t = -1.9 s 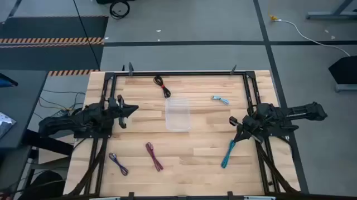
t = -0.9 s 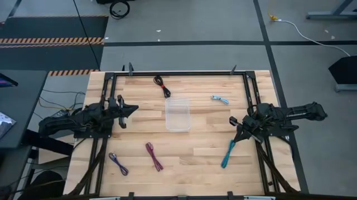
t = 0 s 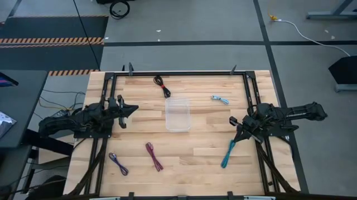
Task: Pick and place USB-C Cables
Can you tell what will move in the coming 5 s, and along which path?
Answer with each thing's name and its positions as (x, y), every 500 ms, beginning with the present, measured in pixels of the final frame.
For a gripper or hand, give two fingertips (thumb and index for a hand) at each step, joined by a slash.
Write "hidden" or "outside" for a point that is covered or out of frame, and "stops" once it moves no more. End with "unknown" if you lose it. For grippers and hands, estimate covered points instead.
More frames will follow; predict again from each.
robot's left gripper: (138, 107)/(138, 107) (138, 107)/(138, 107) (138, 107)/(138, 107) (138, 107)/(138, 107) (138, 107)/(138, 107) (138, 107)/(138, 107) (138, 107)/(138, 107) (138, 106)/(138, 107) (125, 117)/(123, 119) (144, 115)/(143, 121) (147, 140)/(144, 145)

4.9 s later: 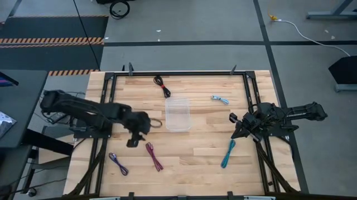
maroon coiled cable: (154, 156) (154, 156) (154, 156) (155, 156) (159, 154) (176, 141) (184, 114) (184, 109) (181, 113) (178, 116) (178, 117)
robot's left gripper: (147, 136)/(146, 141) (153, 143)/(150, 149) (152, 146)/(148, 150) (154, 148)/(150, 152) (154, 150)/(154, 151) (170, 137)/(170, 138) (178, 121)/(179, 122) (178, 116)/(179, 117) (174, 115)/(177, 117) (160, 130)/(161, 135) (148, 145)/(148, 151)
robot's right gripper: (232, 138)/(231, 137) (229, 134)/(229, 133) (229, 135)/(228, 134) (229, 136)/(227, 134) (227, 134)/(226, 132) (225, 129)/(224, 128) (224, 129)/(223, 127) (225, 130)/(224, 128) (225, 130)/(224, 128) (225, 130)/(224, 128) (224, 121)/(222, 116)

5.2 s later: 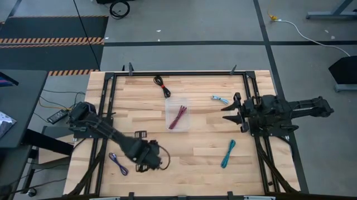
purple coiled cable: (118, 164) (118, 164) (118, 164) (118, 163) (118, 163) hidden hidden (179, 127) hidden hidden hidden
robot's left gripper: (144, 148)/(144, 154) (127, 159)/(125, 165) (118, 170)/(117, 176) (119, 164)/(117, 170) (121, 163)/(119, 168) (123, 159)/(121, 164) (143, 146)/(143, 147) (169, 118)/(169, 118) (180, 105)/(180, 105) (178, 109)/(179, 110) (179, 104)/(182, 109)
robot's right gripper: (222, 116)/(220, 109) (210, 120)/(209, 113) (206, 123)/(204, 116) (206, 123)/(204, 116) (207, 124)/(205, 117) (206, 124)/(204, 117) (203, 120)/(202, 112) (205, 123)/(204, 116) (208, 127)/(206, 120) (208, 127)/(206, 121) (209, 129)/(208, 123)

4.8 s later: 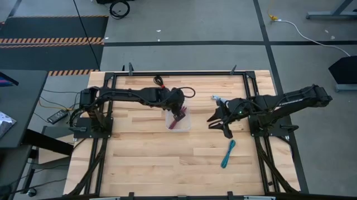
purple coiled cable: hidden (182, 108) (182, 109) (181, 110) (179, 112) (178, 112) (178, 113) (178, 115) (176, 118) (174, 120) hidden
robot's left gripper: (179, 105)/(181, 108) (178, 102)/(182, 109) (192, 95)/(193, 102) (194, 100)/(194, 106) (189, 106)/(188, 112) (181, 108)/(180, 113) (185, 111)/(184, 116) (185, 112)/(184, 115) (182, 120)/(182, 120) (186, 114)/(186, 115) (179, 124)/(178, 124)

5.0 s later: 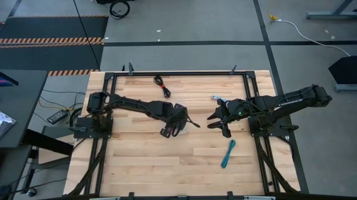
light blue coiled cable: (220, 99) (220, 99) (220, 99) (220, 99) (220, 99) (220, 99) (220, 99) (207, 102) (193, 105) (181, 110) (176, 120)
robot's left gripper: (179, 124)/(178, 124) (180, 118)/(178, 122) (170, 99)/(171, 106) (155, 103)/(158, 108) (158, 91)/(161, 96) (170, 83)/(171, 87) (175, 68)/(177, 72) (165, 71)/(168, 76) (153, 69)/(156, 73) stops
robot's right gripper: (208, 126)/(207, 120) (208, 126)/(207, 120) (208, 126)/(207, 120) (209, 116)/(210, 110) (214, 97)/(217, 92) (219, 101)/(221, 96) (221, 103)/(223, 98) (220, 103)/(221, 102) (191, 103)/(191, 103) (178, 114)/(179, 113) (176, 118)/(178, 113)

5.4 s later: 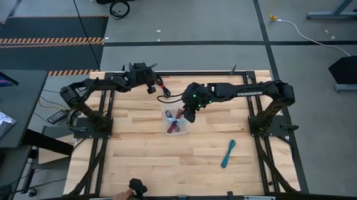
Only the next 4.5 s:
black coiled cable with red tie: (162, 87) (162, 87) (162, 87) (162, 87) (162, 87) (162, 87) (163, 85) (167, 96) (171, 109) (175, 122)
human hand: (133, 196)/(132, 189) (138, 199)/(141, 195) (138, 197)/(141, 191) (141, 193)/(143, 183) (143, 191)/(148, 179) (144, 189)/(150, 178) (144, 188)/(149, 180) outside outside outside
robot's left gripper: (156, 74)/(158, 78) (165, 78)/(165, 82) (161, 78)/(160, 79) (160, 80)/(159, 83) (161, 79)/(159, 87) (162, 82)/(159, 89) (161, 84)/(160, 84) (157, 80)/(157, 80) (169, 101)/(169, 101) (172, 115)/(172, 115)
robot's right gripper: (181, 114)/(183, 109) (193, 121)/(194, 115) (201, 126)/(201, 119) (205, 128)/(205, 120) (205, 126)/(205, 118) (205, 125)/(205, 117) (205, 126)/(205, 118) (208, 124)/(209, 117) (216, 118)/(217, 110) (217, 119)/(218, 112)

